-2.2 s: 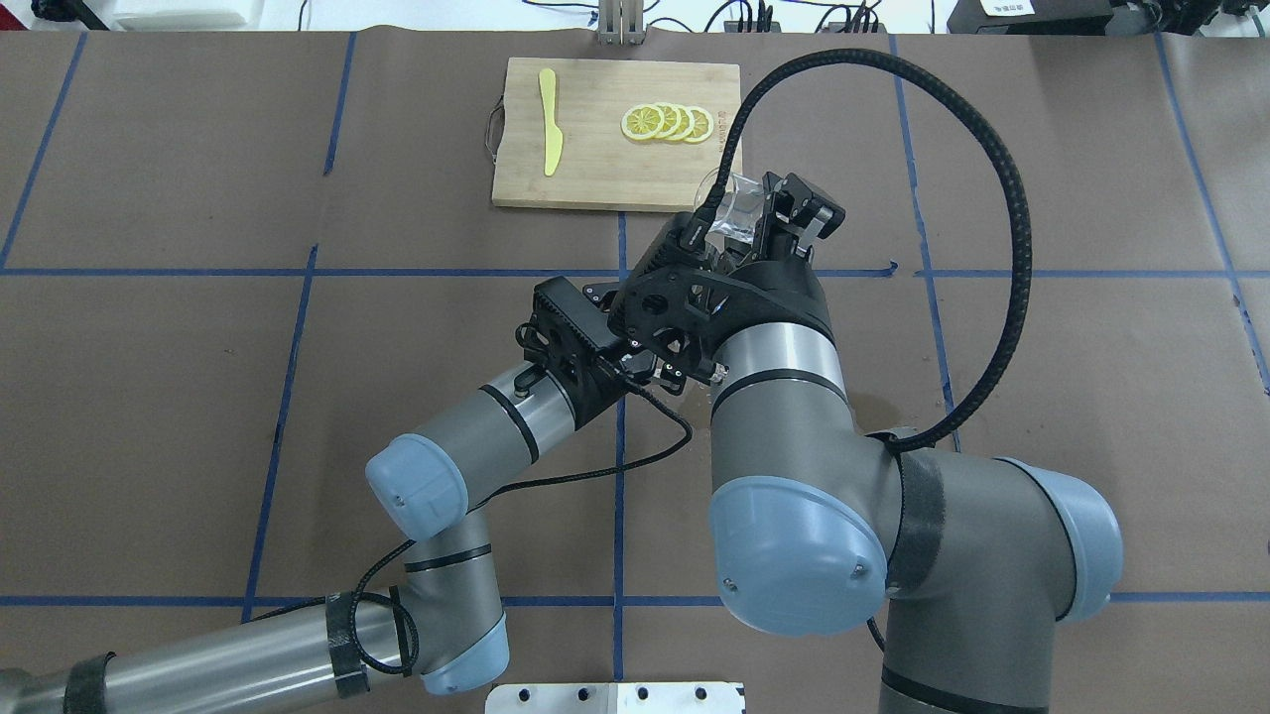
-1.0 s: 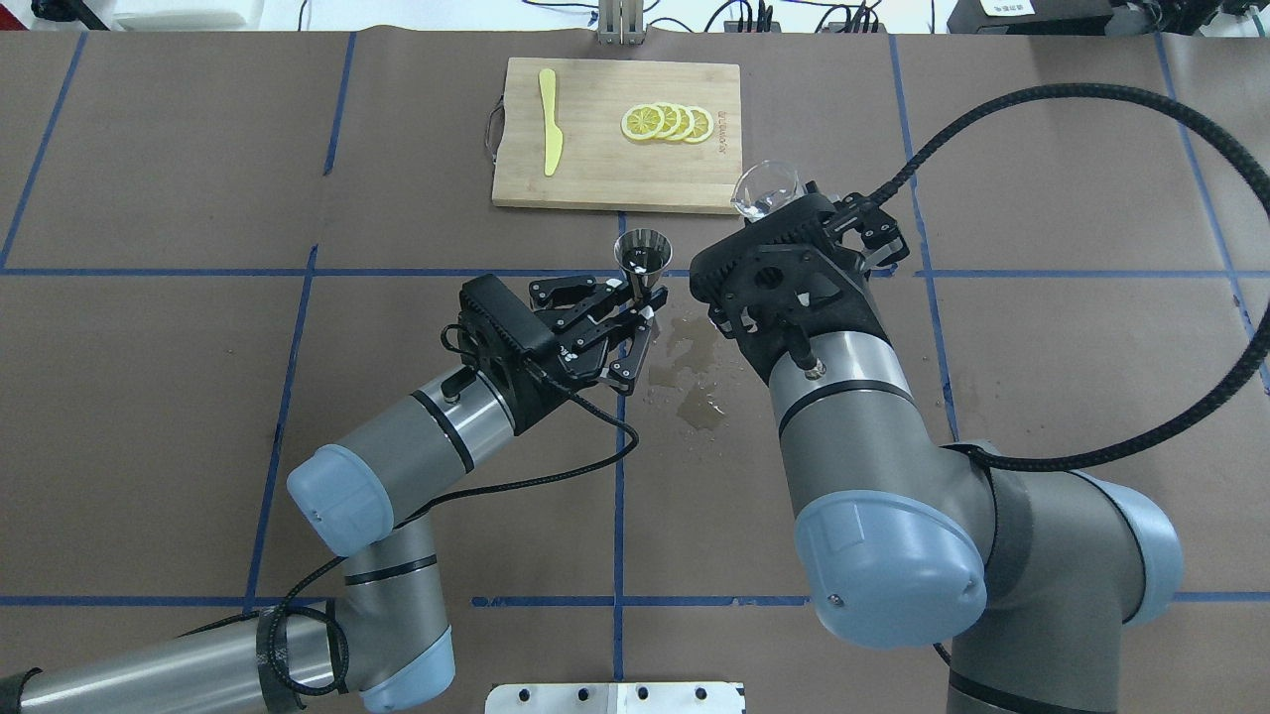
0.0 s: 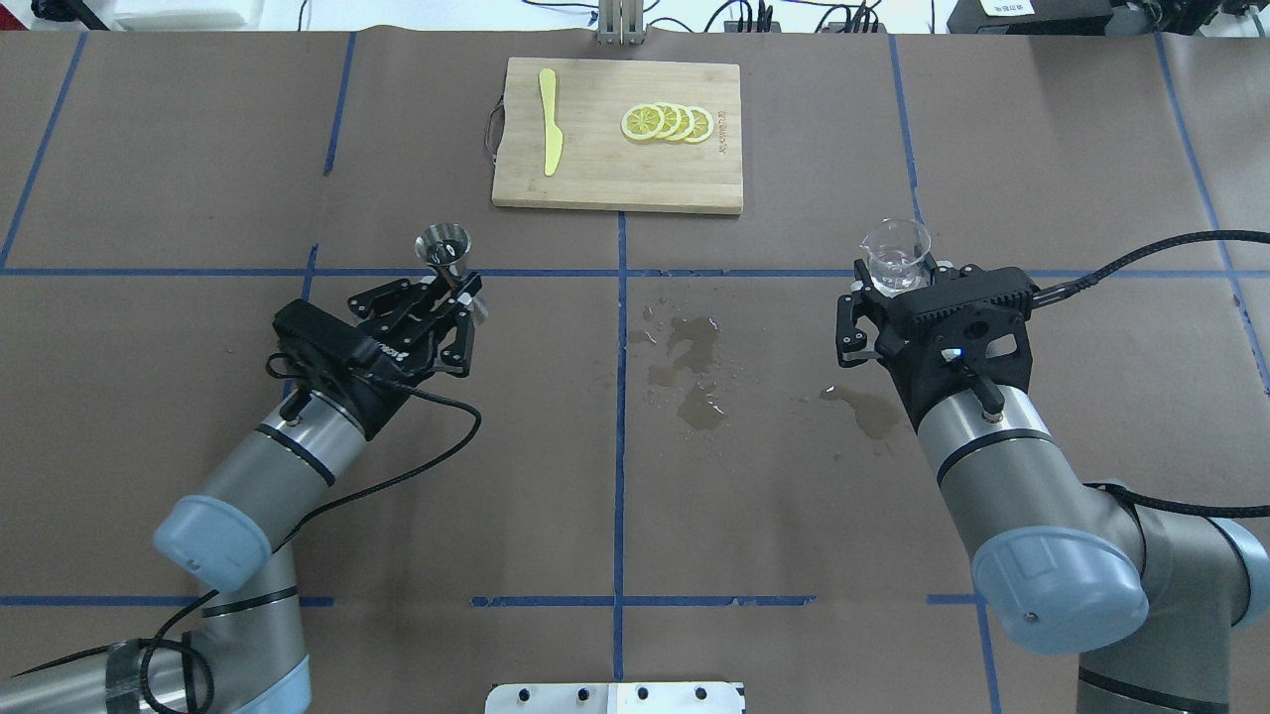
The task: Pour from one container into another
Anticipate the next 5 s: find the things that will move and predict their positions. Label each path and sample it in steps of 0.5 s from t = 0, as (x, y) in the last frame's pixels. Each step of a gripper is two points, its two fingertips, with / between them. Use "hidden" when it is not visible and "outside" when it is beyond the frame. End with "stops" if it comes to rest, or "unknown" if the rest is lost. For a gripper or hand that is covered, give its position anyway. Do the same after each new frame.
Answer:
steel double-cone jigger: (454, 272) (318, 295) (215, 321) (189, 323) (179, 328) (184, 338) (189, 346) stops
small clear glass beaker: (895, 258) (907, 269) (907, 275) (912, 271) (913, 269) (912, 267) (909, 263) (907, 262) (905, 270) (904, 280) (910, 298)
robot's left gripper: (465, 267)/(481, 275) (312, 293)/(328, 299) (227, 316)/(242, 318) (202, 316)/(217, 317) (191, 322)/(207, 323) (197, 332)/(213, 333) (200, 337)/(218, 339) (178, 346)/(235, 352) (140, 374)/(208, 383) (115, 408)/(178, 421) (68, 421)/(127, 436)
robot's right gripper: (862, 264)/(915, 252) (874, 281)/(925, 272) (874, 284)/(924, 276) (879, 279)/(929, 271) (880, 276)/(930, 269) (879, 275)/(928, 267) (876, 273)/(925, 265) (874, 271)/(924, 264) (873, 280)/(923, 272) (871, 293)/(919, 285) (878, 307)/(924, 300)

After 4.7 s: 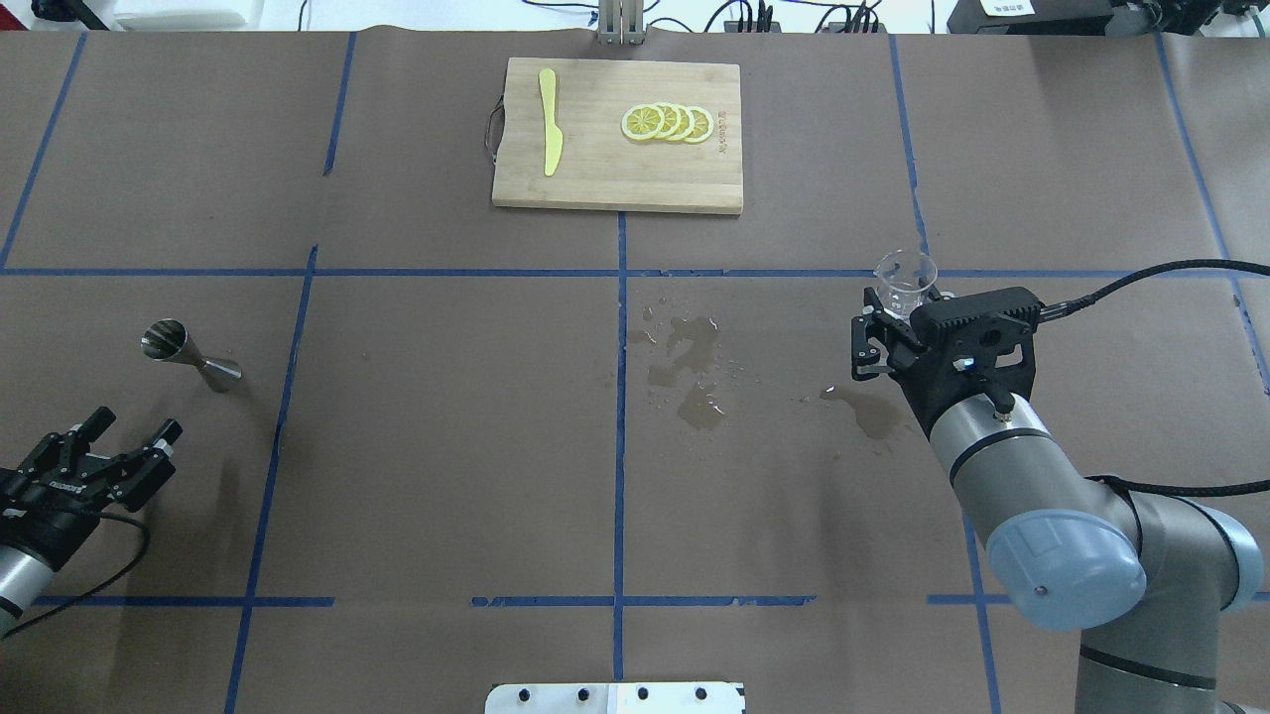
small clear glass beaker: (903, 284) (913, 307) (917, 331) (918, 355) (925, 370) (934, 381) (942, 391) stops
robot's left gripper: (112, 418)/(174, 432) (39, 421)/(96, 437) (23, 422)/(75, 442) (27, 423)/(79, 444) (32, 423)/(83, 444) (36, 422)/(87, 443) (38, 421)/(89, 443) (39, 421)/(90, 442) (41, 421)/(92, 442) (23, 407)/(75, 430) outside/(31, 391)
robot's right gripper: (872, 297)/(920, 289) (882, 313)/(928, 308) (888, 333)/(930, 331) (891, 352)/(932, 350) (896, 372)/(936, 370) (907, 384)/(946, 381) (913, 391)/(951, 389) (902, 396)/(961, 393) (916, 428)/(990, 420) (992, 449)/(1067, 438) (1055, 450)/(1126, 438)

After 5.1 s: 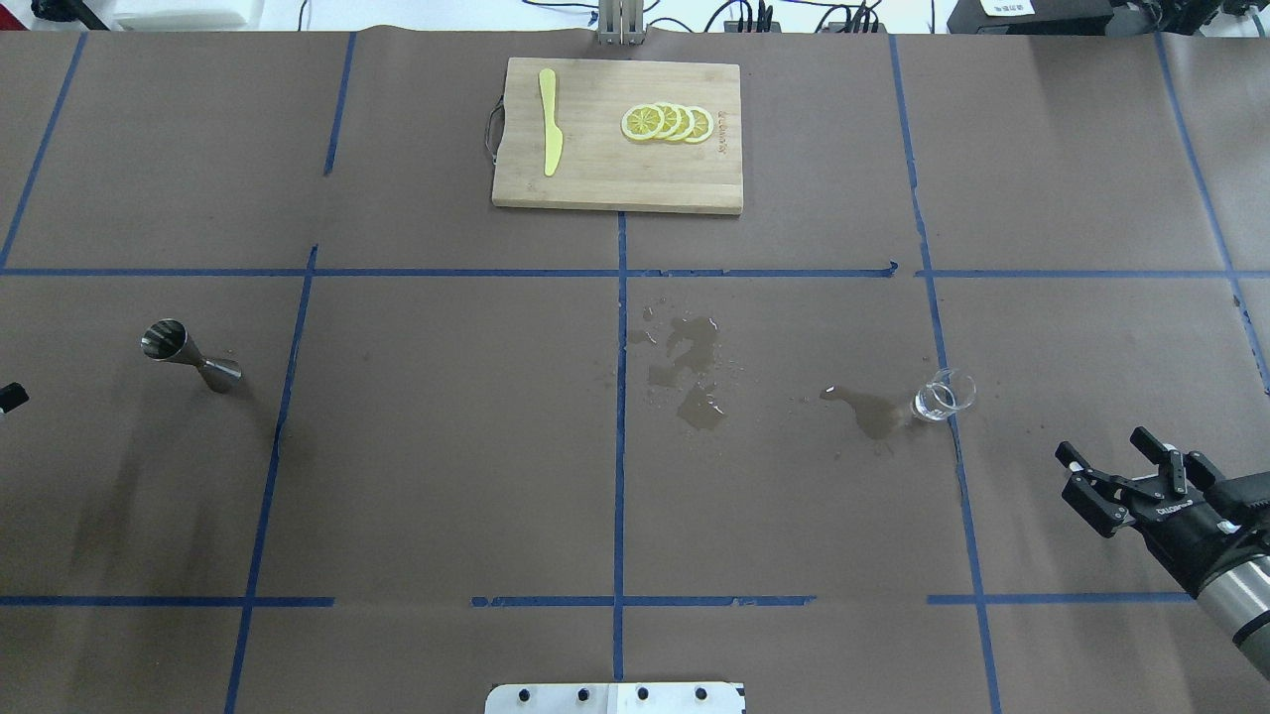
robot's left gripper: outside/(24, 383) outside/(25, 331) outside/(11, 293) outside/(5, 287) outside outside outside outside outside outside outside
robot's right gripper: (1061, 446)/(1132, 434) (1088, 380)/(1160, 369) (1120, 284)/(1195, 274) (1217, 239)/outside outside outside outside stops

